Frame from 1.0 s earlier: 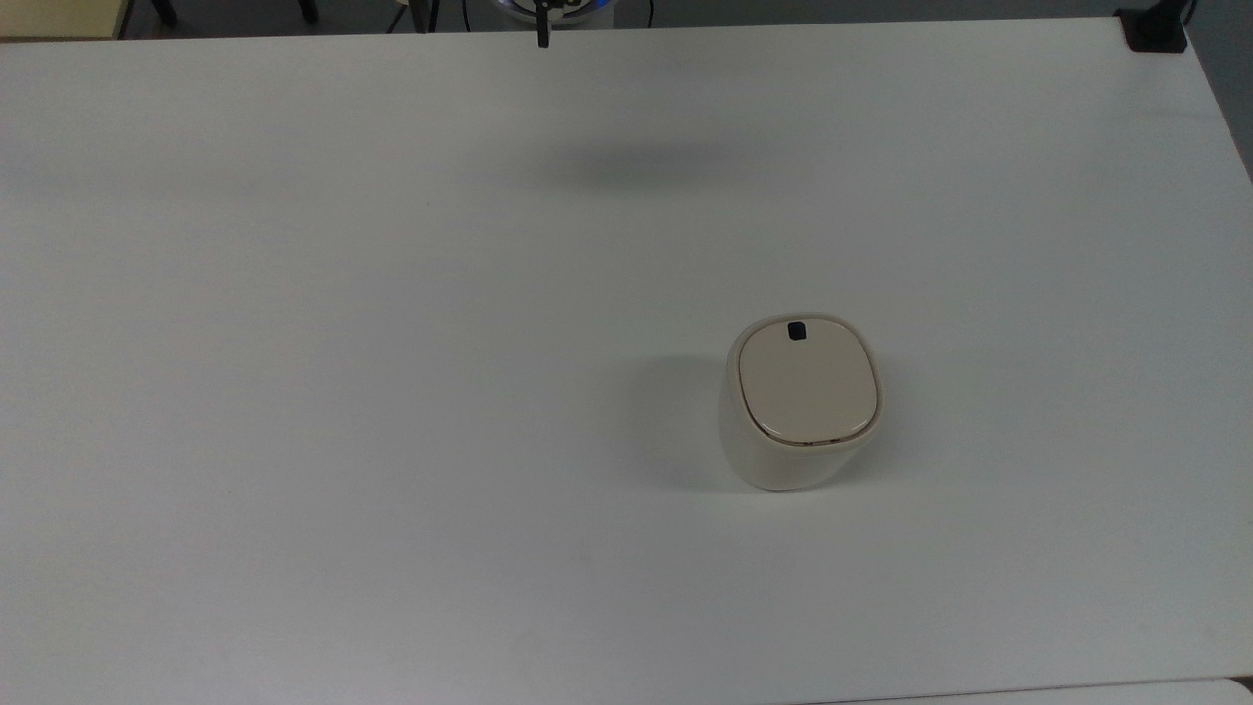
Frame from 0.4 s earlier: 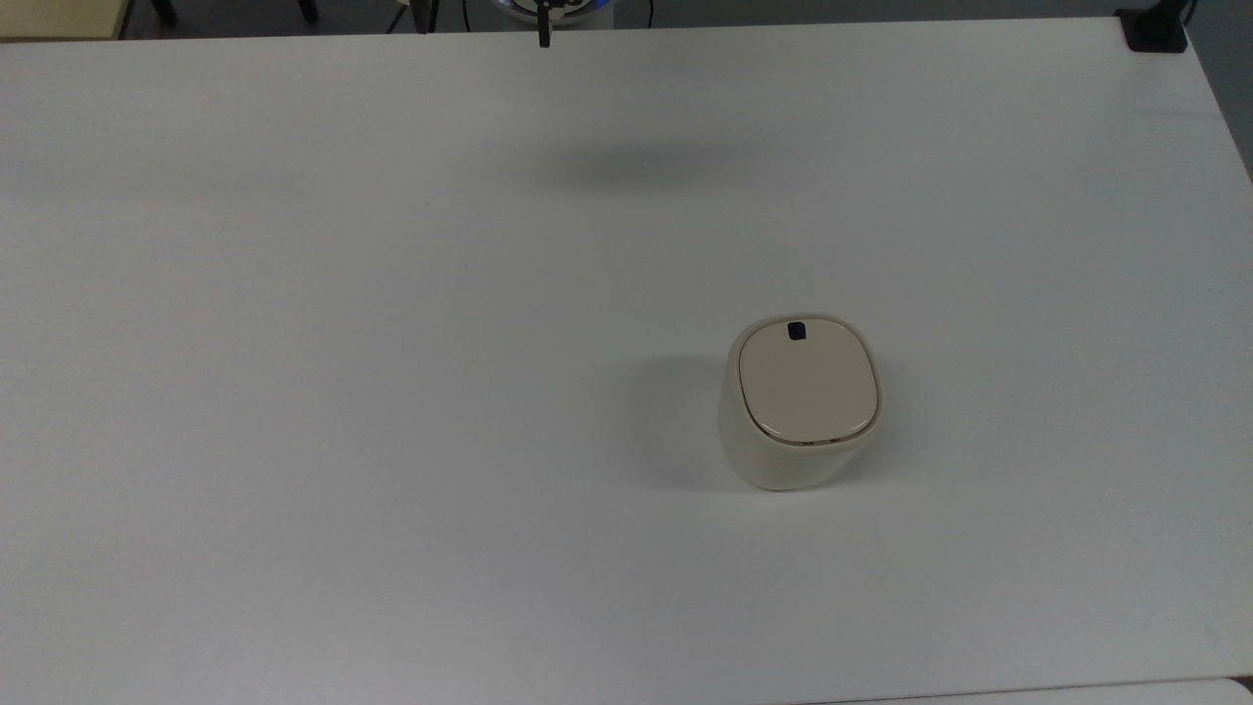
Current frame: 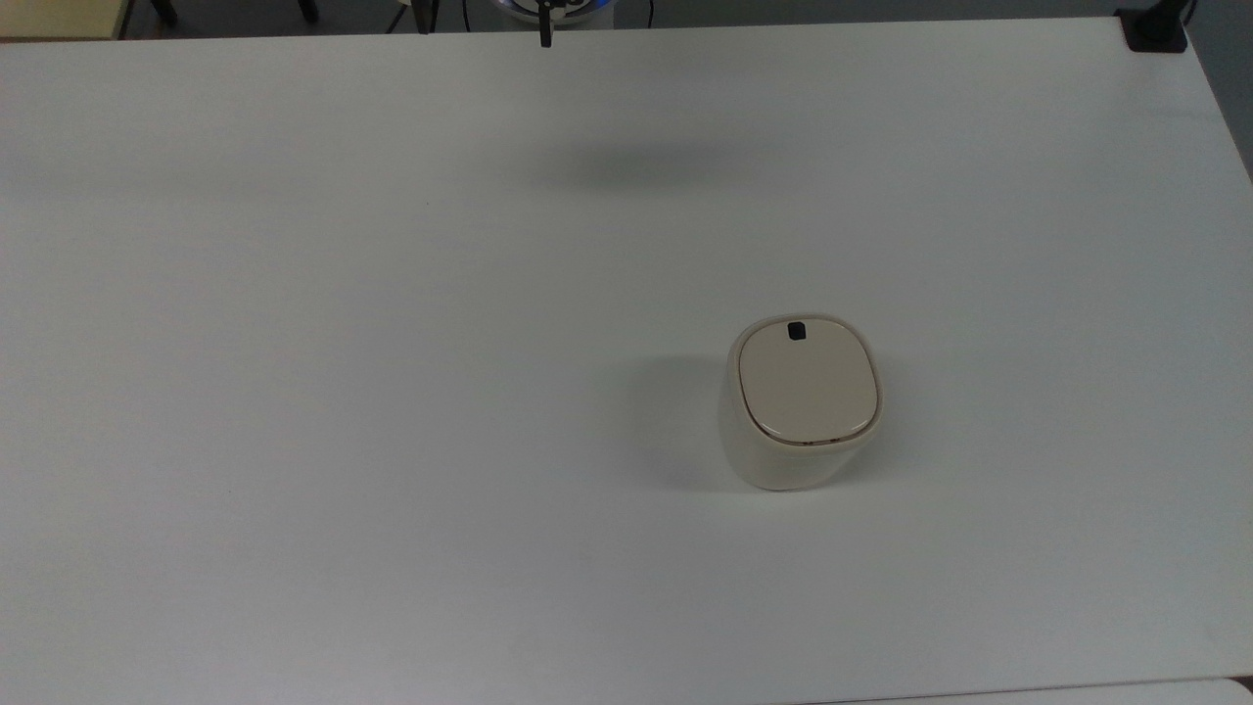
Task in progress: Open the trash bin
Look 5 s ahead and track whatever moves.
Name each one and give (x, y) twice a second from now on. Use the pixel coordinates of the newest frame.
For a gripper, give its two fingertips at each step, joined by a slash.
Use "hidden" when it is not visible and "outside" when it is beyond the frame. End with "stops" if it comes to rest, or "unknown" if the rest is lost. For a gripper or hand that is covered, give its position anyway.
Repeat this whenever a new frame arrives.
black robot gripper: (423, 31)/(546, 45) (423, 31)/(546, 45) (437, 71)/(551, 75) (596, 186)/(630, 186) (704, 303)/(714, 303) (767, 320)/(777, 322) (776, 334)/(786, 336) (762, 303)/(772, 305) (718, 212)/(728, 214) (620, 90)/(630, 92) (501, 43)/(511, 45)

